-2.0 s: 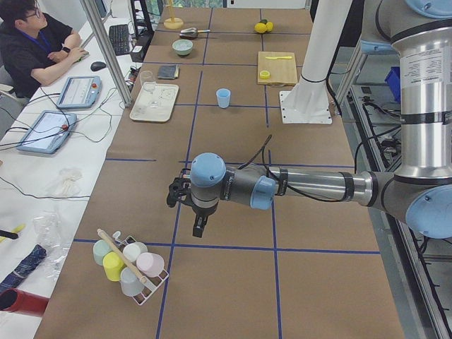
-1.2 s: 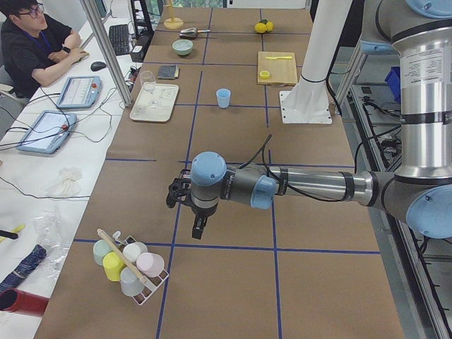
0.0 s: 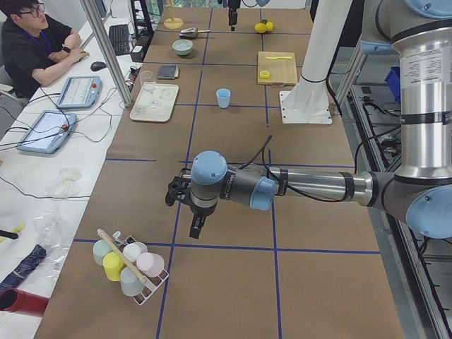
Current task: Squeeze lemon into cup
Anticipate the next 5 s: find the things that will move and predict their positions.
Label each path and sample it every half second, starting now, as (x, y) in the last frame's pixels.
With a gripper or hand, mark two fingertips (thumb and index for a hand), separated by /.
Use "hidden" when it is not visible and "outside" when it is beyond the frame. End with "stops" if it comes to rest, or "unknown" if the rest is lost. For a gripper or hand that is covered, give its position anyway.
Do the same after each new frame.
robot's right gripper: (232, 31)/(229, 26) (243, 48)/(242, 42) (256, 63)/(254, 56) (263, 70)/(260, 62) (263, 75)/(260, 67) (264, 77)/(261, 69) stops

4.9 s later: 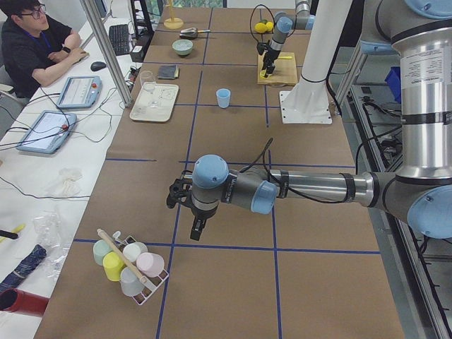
yellow lemon slice: (265, 73) (265, 73) (265, 73) (265, 73) (264, 72) (263, 70) (260, 68) (257, 66) (245, 67) (235, 70) (229, 76)
robot's right gripper: (265, 78)/(263, 71) (266, 78)/(263, 72) (265, 77)/(263, 72) (265, 77)/(263, 72) (264, 75)/(262, 71) (262, 72)/(261, 70) (260, 69)/(259, 66) (257, 69)/(257, 66) (246, 69)/(246, 66) (231, 72)/(232, 69) (221, 80)/(222, 76)

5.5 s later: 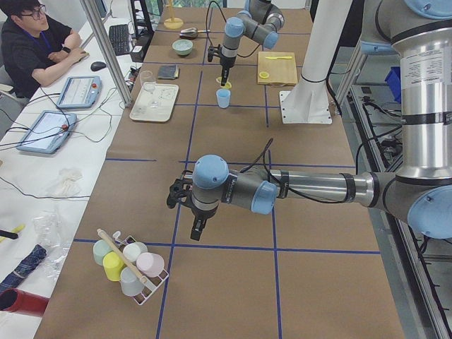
yellow lemon slice: (224, 83) (226, 84) (227, 86) (225, 88) (223, 90) (223, 92) stops
robot's left gripper: (197, 235)/(205, 211) (197, 235)/(206, 212) (197, 235)/(206, 212) (197, 235)/(206, 212) (197, 235)/(206, 211) (197, 235)/(206, 211) (194, 232)/(203, 208) (179, 218)/(190, 196) (160, 196)/(173, 176) (165, 183)/(179, 164) (177, 179)/(188, 162)
robot's right gripper: (223, 86)/(223, 82) (226, 89)/(227, 85) (225, 89)/(226, 84) (223, 88)/(223, 83) (223, 89)/(223, 82) (223, 89)/(223, 82) (221, 85)/(221, 75) (211, 57)/(207, 48) (213, 30)/(211, 22) (221, 11)/(220, 3) (228, 6)/outside

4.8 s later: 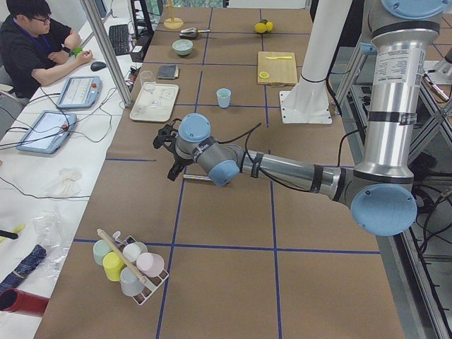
steel muddler with black tip: (206, 179) (206, 179) (206, 179) (206, 179) (206, 179) (206, 179) (206, 179) (204, 172) (200, 153) (197, 130) (198, 99)
hand on the left: (84, 52)/(90, 51) (82, 49)/(87, 47) (73, 40)/(78, 38) (63, 30)/(68, 28) (55, 22)/(59, 20) (53, 23)/(57, 21) (51, 24)/(55, 22) (51, 25)/(55, 23) (53, 26)/(57, 24) (56, 27)/(60, 24) (58, 28)/(63, 26)
hand on the right: (52, 54)/(49, 57) (52, 53)/(49, 57) (53, 43)/(50, 45) (55, 32)/(52, 32) (55, 24)/(53, 22) (52, 25)/(52, 23) (49, 27)/(51, 25) (47, 28)/(51, 26) (48, 28)/(52, 26) (52, 29)/(57, 28) (61, 31)/(67, 31)
robot's left gripper: (174, 177)/(186, 159) (183, 181)/(191, 165) (189, 180)/(191, 172) (191, 177)/(193, 169) (193, 179)/(196, 172) (193, 180)/(196, 173) (194, 182)/(197, 175) (194, 182)/(197, 176) (193, 166)/(195, 162) (185, 123)/(190, 120) (190, 91)/(196, 89)

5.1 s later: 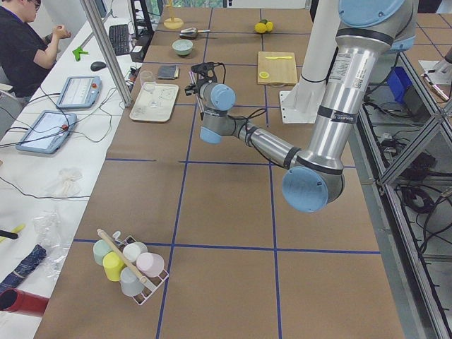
steel muddler with black tip: (198, 95) (208, 76) (212, 75) (217, 74) (221, 74) (221, 77) (221, 81) (221, 81) (221, 76) (222, 72) (220, 71)
hand on the left: (59, 28)/(63, 26) (59, 29)/(64, 28) (59, 30)/(64, 29) (59, 32)/(64, 30) (56, 32)/(60, 30) (41, 30)/(44, 27) (26, 28)/(28, 25) (17, 27)/(18, 22) (20, 27)/(19, 22) (22, 26)/(21, 21) (24, 26)/(22, 21)
robot's left gripper: (191, 87)/(197, 85) (202, 60)/(208, 59) (214, 60)/(219, 58) (217, 65)/(221, 64) (217, 66)/(221, 64) (215, 67)/(220, 65) (216, 70)/(221, 68) (217, 77)/(221, 75) (218, 76)/(222, 74) (218, 67)/(222, 64) (214, 62)/(218, 60)

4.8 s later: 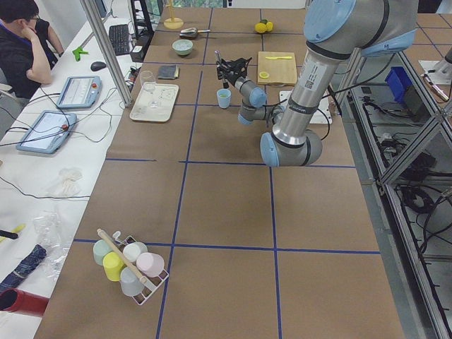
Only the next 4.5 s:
steel muddler with black tip: (222, 69) (218, 73) (214, 76) (208, 101) (201, 135) (204, 149) (208, 161) (210, 168) (212, 170) (213, 172)
robot's left gripper: (216, 62)/(220, 60) (212, 65)/(216, 63) (206, 71)/(210, 69) (195, 97)/(199, 94) (189, 134)/(193, 131) (194, 157)/(195, 152) (198, 168)/(198, 164) (204, 171)/(204, 167) (203, 175)/(204, 171) (203, 175)/(204, 171)

